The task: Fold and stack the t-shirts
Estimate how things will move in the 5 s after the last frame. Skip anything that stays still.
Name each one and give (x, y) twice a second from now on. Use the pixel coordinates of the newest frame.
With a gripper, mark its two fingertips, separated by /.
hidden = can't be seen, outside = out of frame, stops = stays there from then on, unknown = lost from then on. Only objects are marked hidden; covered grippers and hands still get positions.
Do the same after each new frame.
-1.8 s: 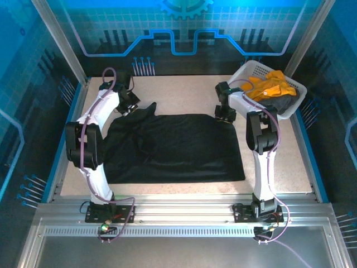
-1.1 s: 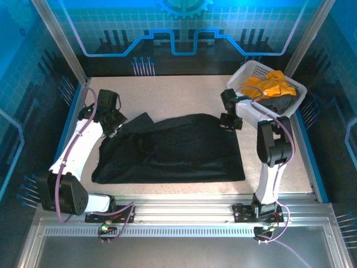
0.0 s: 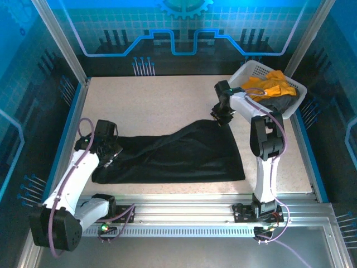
black t-shirt: (172, 156) (172, 156) (171, 155) (170, 154) (168, 152) (167, 150) (169, 156) (169, 159) stops
robot's left gripper: (107, 155)/(107, 154) (107, 151)/(108, 150) (108, 149)/(108, 149) (114, 127)/(114, 127) (110, 112)/(111, 112) (112, 99)/(112, 99) (103, 127)/(104, 126) (102, 158)/(102, 158) stops
robot's right gripper: (218, 117)/(222, 122) (217, 115)/(220, 121) (218, 120)/(218, 121) (226, 117)/(226, 118) (226, 120)/(226, 120) (226, 119)/(226, 119) (228, 125)/(228, 125) (232, 144)/(235, 149) (229, 134)/(234, 140) (230, 139)/(236, 146) (233, 147)/(238, 152)

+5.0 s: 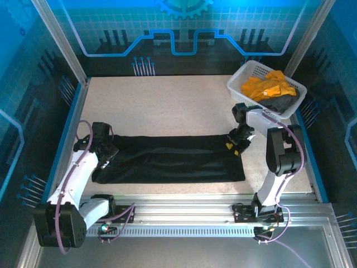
robot's left gripper: (103, 157)/(103, 157) (103, 158)/(103, 158) (103, 158)/(103, 157) (103, 158)/(103, 157) (103, 158)/(104, 157) (104, 160)/(104, 160) (104, 163)/(104, 163) (105, 171)/(105, 171) (93, 158)/(100, 151) (99, 146)/(104, 142) (97, 142)/(98, 142)
robot's right gripper: (233, 147)/(238, 152) (240, 152)/(244, 157) (231, 139)/(231, 139) (235, 143)/(235, 143) (240, 152)/(240, 152) (224, 142)/(225, 142) (217, 155)/(218, 155) (217, 155)/(218, 155) (218, 145)/(221, 146) (227, 143)/(229, 145) (227, 140)/(230, 141)

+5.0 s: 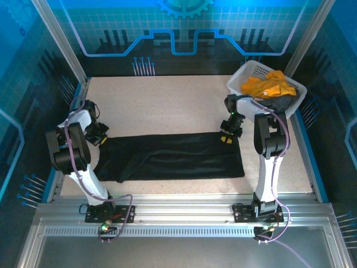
black t-shirt: (170, 157) (168, 138) stops
robot's left gripper: (97, 142)/(98, 142) (97, 123)/(98, 122) (118, 125)/(125, 120) (131, 134)/(137, 131) (140, 142)/(140, 141) (143, 149)/(146, 148) (112, 139)/(120, 134) (109, 131)/(113, 128) (101, 128)/(108, 122) (110, 143)/(115, 138) (107, 144)/(113, 139)
robot's right gripper: (227, 140)/(230, 141) (223, 122)/(225, 123) (203, 105)/(211, 108) (196, 109)/(204, 112) (197, 110)/(205, 113) (197, 114)/(205, 117) (199, 124)/(206, 127) (210, 123)/(215, 125) (211, 121)/(217, 123) (201, 121)/(209, 123) (200, 121)/(208, 123)

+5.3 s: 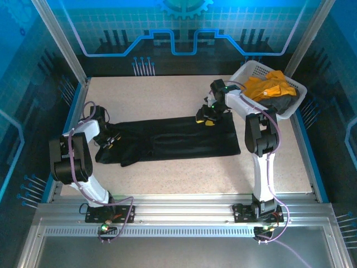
black t-shirt: (168, 140) (168, 140) (168, 139) (168, 139) (168, 139) (173, 136) (183, 132) (190, 130) (194, 130) stops
robot's left gripper: (106, 145)/(113, 140) (111, 141)/(111, 140) (108, 137)/(109, 136) (106, 130)/(106, 129) (99, 132)/(105, 129) (132, 141)/(134, 139) (152, 107)/(155, 104) (187, 94)/(189, 91) (179, 97)/(185, 91) (162, 174)/(170, 170) (170, 178)/(171, 178)
robot's right gripper: (200, 120)/(208, 123) (200, 120)/(208, 122) (200, 119)/(207, 122) (200, 120)/(208, 122) (207, 120)/(214, 122) (218, 122)/(222, 123) (223, 148)/(229, 148) (207, 161)/(212, 162) (211, 144)/(220, 149) (216, 166)/(227, 168) (221, 173)/(224, 173)

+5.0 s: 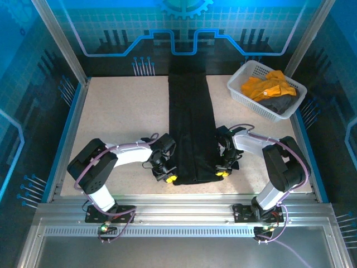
black t-shirt: (194, 130) (192, 135) (191, 123) (190, 115) (190, 114) (190, 114) (190, 113) (190, 112) (191, 117) (191, 131) (192, 124)
robot's left gripper: (170, 178)/(171, 178) (167, 183)/(168, 183) (171, 154)/(171, 154) (168, 122)/(168, 122) (169, 117)/(169, 117) (157, 131)/(164, 124) (163, 153)/(167, 147) (170, 139)/(170, 139) (166, 147)/(166, 147) (165, 147)/(166, 146) (168, 103)/(168, 102)
robot's right gripper: (221, 173)/(223, 173) (220, 180)/(220, 180) (217, 155)/(217, 155) (211, 122)/(211, 122) (211, 117)/(211, 117) (215, 123)/(224, 128) (214, 142)/(221, 147) (215, 141)/(215, 141) (215, 147)/(215, 148) (220, 152)/(220, 152) (214, 104)/(214, 105)

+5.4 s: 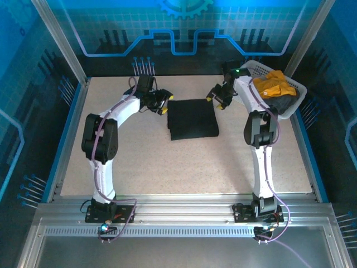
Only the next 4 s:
black t-shirt: (192, 119) (192, 119) (192, 118) (157, 107) (125, 97) (120, 92) stops
robot's left gripper: (163, 107)/(169, 98) (195, 143)/(201, 131) (200, 131)/(201, 126) (158, 118)/(159, 118) (126, 109)/(126, 109) (124, 103)/(124, 103) (109, 106)/(117, 90) (99, 126)/(120, 118) (102, 135)/(122, 132)
robot's right gripper: (211, 99)/(219, 105) (223, 123)/(232, 132) (232, 130)/(239, 138) (231, 133)/(237, 141) (220, 125)/(227, 133) (209, 119)/(216, 125) (208, 105)/(221, 115) (237, 111)/(257, 119) (237, 127)/(257, 129)

